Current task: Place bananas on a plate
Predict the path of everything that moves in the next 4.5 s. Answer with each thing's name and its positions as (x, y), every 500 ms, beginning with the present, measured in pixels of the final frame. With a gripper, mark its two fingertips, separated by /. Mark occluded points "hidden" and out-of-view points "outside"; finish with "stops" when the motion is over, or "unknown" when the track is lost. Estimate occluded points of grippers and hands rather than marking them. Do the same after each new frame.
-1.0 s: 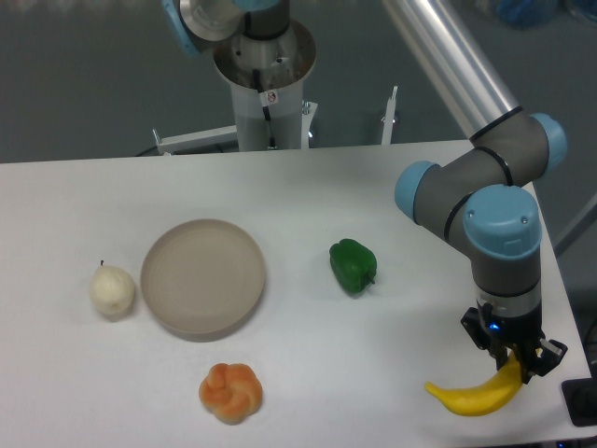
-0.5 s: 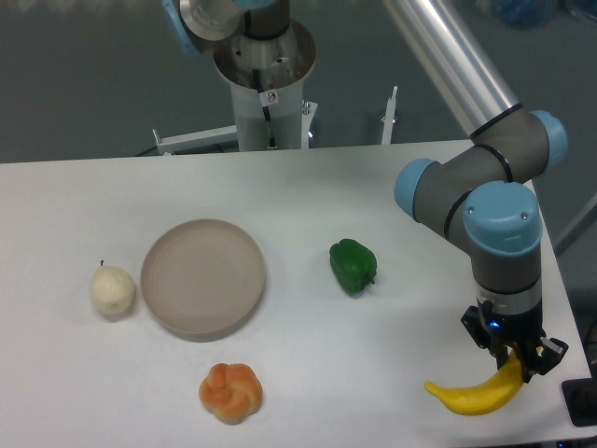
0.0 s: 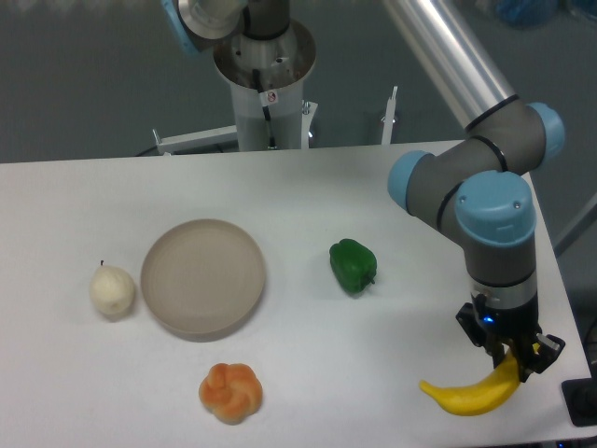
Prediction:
yellow banana: (490, 385) (425, 377) (299, 316) (253, 299) (207, 281) (198, 281) (201, 283) (205, 284) stops
gripper: (526, 376)/(511, 369) (456, 370)/(441, 363) (307, 296)/(296, 290) (215, 262)/(205, 257) (216, 266)/(206, 261) (217, 273)/(208, 267) (220, 276)/(208, 268) (228, 277)/(213, 268) (230, 277)/(213, 266) (239, 284)/(205, 264)

